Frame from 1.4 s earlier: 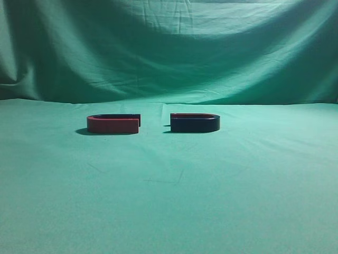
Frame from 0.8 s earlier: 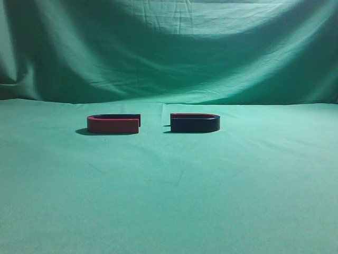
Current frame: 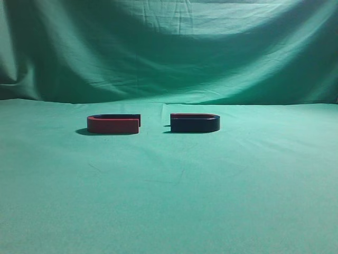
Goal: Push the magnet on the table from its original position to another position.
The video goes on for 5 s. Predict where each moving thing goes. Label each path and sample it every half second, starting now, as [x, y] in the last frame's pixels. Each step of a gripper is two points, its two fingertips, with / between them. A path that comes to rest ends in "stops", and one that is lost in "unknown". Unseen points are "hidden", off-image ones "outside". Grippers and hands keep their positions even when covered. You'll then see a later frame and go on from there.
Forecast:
red and dark blue horseshoe magnet: [195, 122] [195, 122] [195, 122] [195, 122] [189, 122] [166, 123] stops
robot's right gripper: outside outside [300, 20]/[300, 20] [232, 99]/[232, 99] [220, 122]/[220, 122] [197, 117]/[197, 117] [204, 33]/[204, 33] outside outside stops

